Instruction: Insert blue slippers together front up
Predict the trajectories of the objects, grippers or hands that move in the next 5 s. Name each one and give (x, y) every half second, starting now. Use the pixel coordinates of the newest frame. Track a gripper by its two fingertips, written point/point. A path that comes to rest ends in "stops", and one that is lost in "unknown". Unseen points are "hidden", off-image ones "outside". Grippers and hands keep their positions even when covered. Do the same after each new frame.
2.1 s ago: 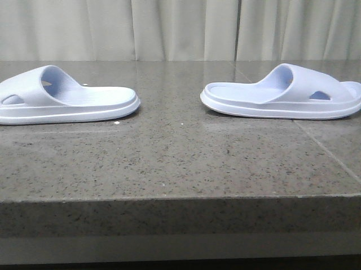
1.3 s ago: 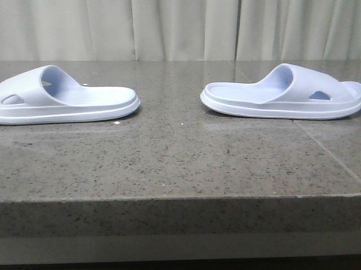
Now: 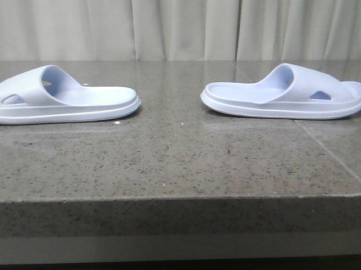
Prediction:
pale blue slipper: (63, 98) (63, 98) (63, 98) (63, 98) (63, 98) (63, 98) (63, 98) (66, 98) (74, 98) (84, 99) (90, 83)
robot's left gripper: outside outside outside outside outside outside outside outside (1, 112)/(16, 101) (22, 100)/(24, 97) (12, 53)/(14, 49)

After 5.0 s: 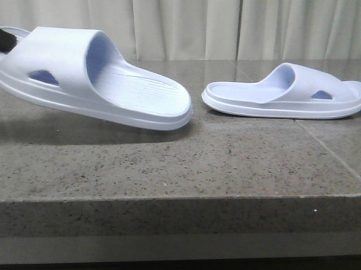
pale blue slipper: (90, 82) (92, 87) (93, 91) (93, 92) (95, 90) (103, 84) (146, 99) (158, 106) (155, 109) (150, 109) (155, 109)
pale blue slipper: (285, 96) (285, 96) (285, 96) (285, 96) (286, 94) (294, 86) (317, 54) (278, 66) (225, 84) (199, 87) (207, 86)
robot's left gripper: (11, 54)/(14, 50) (12, 67)/(14, 62) (11, 67)/(14, 62) (11, 66)/(14, 62) (11, 66)/(14, 62) (18, 62)/(20, 58) (78, 74)/(80, 70) (92, 108)/(95, 104) (91, 108)/(93, 105) (85, 110)/(88, 106) (91, 107)/(94, 103)
robot's right gripper: outside outside outside outside (331, 97)/(343, 110) (331, 93)/(335, 98) outside (350, 46)/(355, 52) (256, 70)/(261, 75) (239, 79)/(244, 83) (269, 62)/(295, 86)

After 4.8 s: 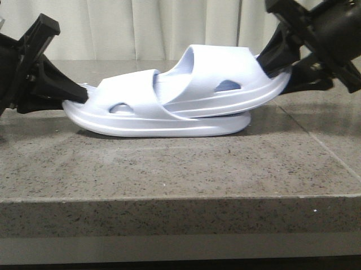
robot's left gripper: (88, 108)/(91, 104) (91, 107)/(94, 103) (85, 116)/(101, 95) (29, 79)/(58, 65) outside outside outside outside outside outside outside
robot's right gripper: (247, 77)/(262, 90) (327, 29)/(359, 57) outside outside outside outside outside stops

